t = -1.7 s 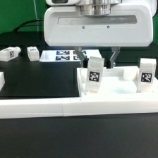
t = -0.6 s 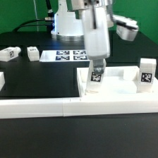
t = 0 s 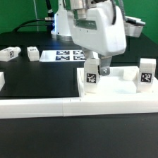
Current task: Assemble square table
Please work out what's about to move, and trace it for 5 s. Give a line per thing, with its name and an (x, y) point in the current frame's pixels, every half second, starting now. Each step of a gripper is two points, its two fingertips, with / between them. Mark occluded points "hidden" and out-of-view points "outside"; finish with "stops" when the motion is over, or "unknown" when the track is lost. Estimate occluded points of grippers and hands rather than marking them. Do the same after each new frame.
gripper: (92, 67)/(102, 73) (84, 68)/(107, 71) (83, 70)/(110, 71) (87, 70)/(99, 72) (92, 70)/(93, 74) (91, 70)/(96, 76) (84, 72)/(104, 76) (78, 72)/(109, 72) (84, 72)/(97, 73) (88, 71)/(93, 74) (96, 70)/(93, 75)

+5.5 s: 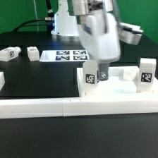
white tagged table leg: (147, 76) (147, 76) (147, 76) (147, 76) (146, 76) (145, 76) (145, 76) (144, 74) stops
gripper: (95, 70)/(103, 77) (86, 71)/(107, 76) (87, 70)/(104, 73) (91, 70)/(99, 74) (97, 71)/(94, 75) (96, 71)/(91, 75) (103, 63)/(95, 72) (114, 53)/(109, 61) (115, 54)/(111, 61) (110, 53)/(107, 59) (109, 54)/(109, 60)

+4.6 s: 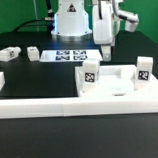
white tagged table leg: (91, 76) (91, 76) (91, 76) (91, 76) (91, 76) (91, 76) (91, 75) (88, 73) (92, 72) (101, 71) (108, 66)
white tagged table leg: (144, 74) (144, 74) (144, 74) (144, 74) (144, 74) (144, 74) (143, 73) (138, 69) (132, 64) (126, 58) (115, 54)
white square tabletop: (115, 83) (115, 83) (115, 83) (115, 83) (115, 83) (115, 83) (114, 83) (109, 81) (101, 78) (94, 77) (93, 74)
gripper: (111, 53)/(108, 59) (108, 54)/(110, 60) (107, 54)/(112, 61) (99, 64)/(104, 71) (100, 68)/(104, 75) (102, 71)/(102, 72) (101, 71)/(102, 72) (99, 71)/(99, 72) (77, 69)/(78, 69) (70, 69)/(71, 70) (64, 71)/(66, 71)

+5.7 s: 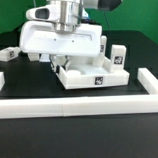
white tagged table leg: (118, 59) (119, 57) (121, 54) (125, 54) (121, 54) (120, 55) (126, 57) (130, 59) (131, 59) stops
white tagged table leg: (99, 49) hidden hidden (83, 52) (79, 54) (79, 55) (83, 58) (85, 59) (87, 60) stops
white square tabletop: (91, 71) (91, 71) (92, 70) (101, 73) (105, 74) (106, 76) (112, 80) (115, 83) (117, 85) stops
gripper: (58, 72)/(61, 72) (66, 75)/(68, 75) (73, 74)/(75, 75) (102, 79)/(102, 79) (111, 81)/(111, 82) (111, 81)/(110, 81) (121, 88)/(119, 89) (125, 91)/(124, 92) (128, 91)/(121, 92) (128, 91)/(120, 93) (121, 68)/(115, 73)

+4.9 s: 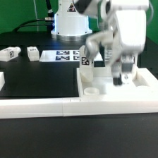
gripper: (126, 81)/(118, 84) (98, 35)/(101, 45) (83, 36)/(98, 44) (39, 29)/(63, 34) (32, 36)/(59, 37) (32, 45)/(56, 44) (33, 49)/(56, 45) (27, 48)/(49, 44) (22, 50)/(44, 46) (23, 50)/(43, 46) (24, 54)/(44, 51)

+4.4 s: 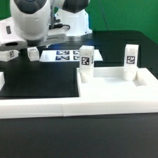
white tagged table leg: (33, 53) (33, 53) (34, 53) (35, 53) (35, 48) (39, 30) (45, 28) (52, 25) (79, 19) (89, 19) (97, 25)
gripper: (23, 50)/(44, 47) (24, 54)/(43, 50) (28, 55)/(41, 52) (30, 54)/(39, 53) (30, 50)/(39, 49) (33, 32)/(43, 30) (40, 27)/(50, 26) (49, 17)/(60, 16) (70, 12)/(83, 11) (84, 6)/(98, 6) (84, 11)/(98, 12)

